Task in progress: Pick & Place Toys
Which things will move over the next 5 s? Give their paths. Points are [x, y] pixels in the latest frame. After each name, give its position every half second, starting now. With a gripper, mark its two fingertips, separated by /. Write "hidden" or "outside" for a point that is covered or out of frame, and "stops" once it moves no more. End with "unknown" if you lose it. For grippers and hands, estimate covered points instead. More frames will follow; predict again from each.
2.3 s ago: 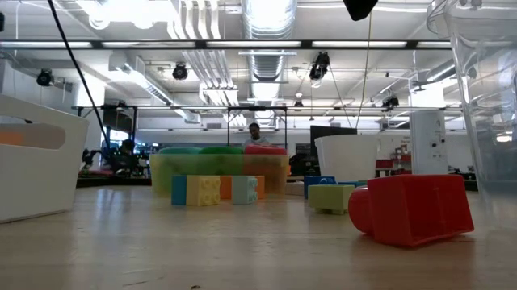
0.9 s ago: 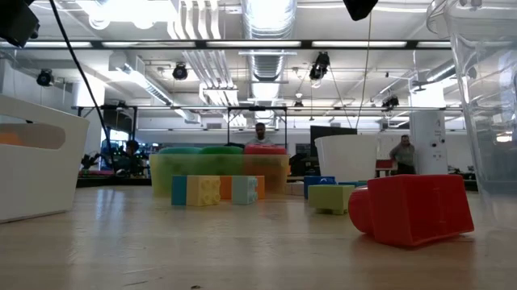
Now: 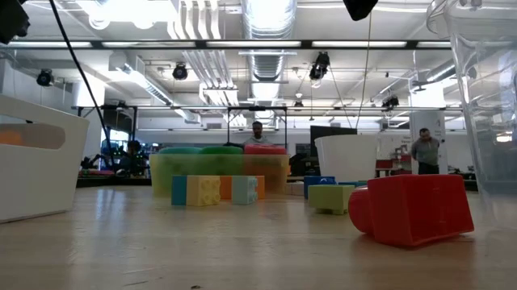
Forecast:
robot's left gripper: outside outside outside outside outside [150, 118]/[147, 80] [166, 121]/[165, 90] [126, 131]/[112, 117] [124, 121]/[109, 104] stops
robot's right gripper: outside outside outside outside outside outside outside outside outside [356, 42]/[356, 42] [376, 74]/[375, 74]

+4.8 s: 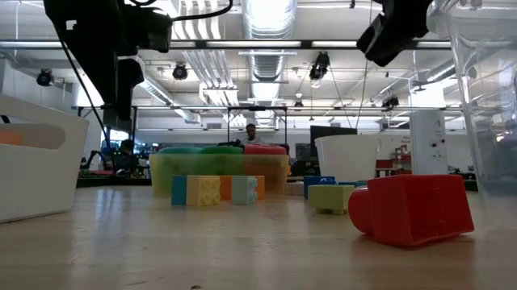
flat white box: hidden hidden hidden hidden hidden hidden [421, 194] [425, 194] [429, 195] [429, 195] [408, 145]
robot's left gripper: [126, 120]/[111, 104] [132, 119]/[118, 101] [132, 119]/[118, 101] [135, 118]/[122, 99] [135, 118]/[123, 99] [135, 118]/[123, 99] [136, 118]/[124, 99] [137, 117]/[125, 98] stops
robot's right gripper: [368, 58]/[368, 58] [383, 88]/[375, 99] [389, 142]/[374, 152] [394, 156]/[374, 156] [402, 189]/[379, 181] [413, 186]/[385, 182] [428, 185]/[397, 185] [442, 194]/[402, 191] [448, 213]/[408, 206] [436, 204]/[405, 199] [413, 148]/[390, 152]

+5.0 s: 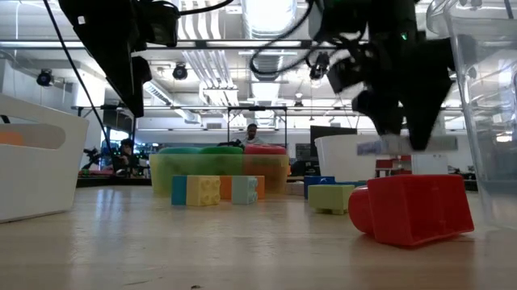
flat white box: [408, 145] [402, 58] hidden hidden hidden hidden hidden hidden hidden hidden hidden
robot's right gripper: [413, 148]/[390, 152] [409, 53]/[389, 76] outside outside outside outside outside outside outside outside outside

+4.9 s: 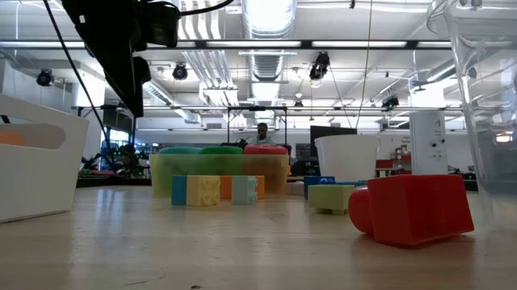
clear plastic bin: [486, 109] [486, 109] [488, 109] [490, 109] [490, 109] [488, 109] [484, 109] [480, 110] [477, 110] [473, 111] [472, 111]

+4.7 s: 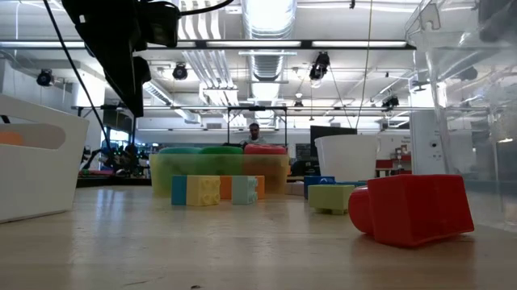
robot's left gripper: [139, 117]/[129, 96] [139, 117]/[129, 96] [139, 117]/[129, 96] [139, 117]/[129, 96] [148, 115]/[139, 98] [124, 115]/[94, 99] [114, 100]/[72, 77] [103, 107]/[58, 87] [105, 106]/[61, 85] [106, 106]/[63, 85] [116, 100]/[75, 76]
robot's right gripper: outside outside outside outside [303, 44]/[337, 59] [304, 96]/[344, 112] [295, 131]/[339, 140] [287, 172]/[332, 175] [289, 178]/[333, 180] [302, 187]/[321, 188] [304, 185]/[317, 186]

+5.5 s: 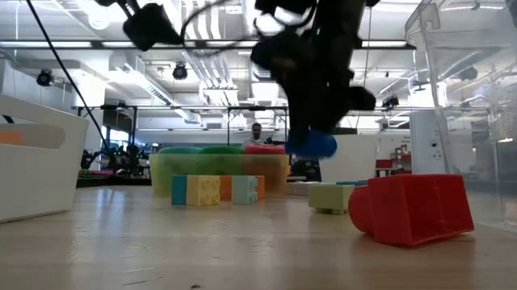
dark blue toy block: [310, 144] [271, 41] hidden hidden hidden hidden hidden hidden hidden hidden hidden
robot's left gripper: [180, 42]/outside outside outside outside outside outside outside outside outside outside outside
robot's right gripper: [295, 141]/[307, 145] [261, 33]/[271, 45] outside/[269, 2] outside outside outside outside outside outside outside outside

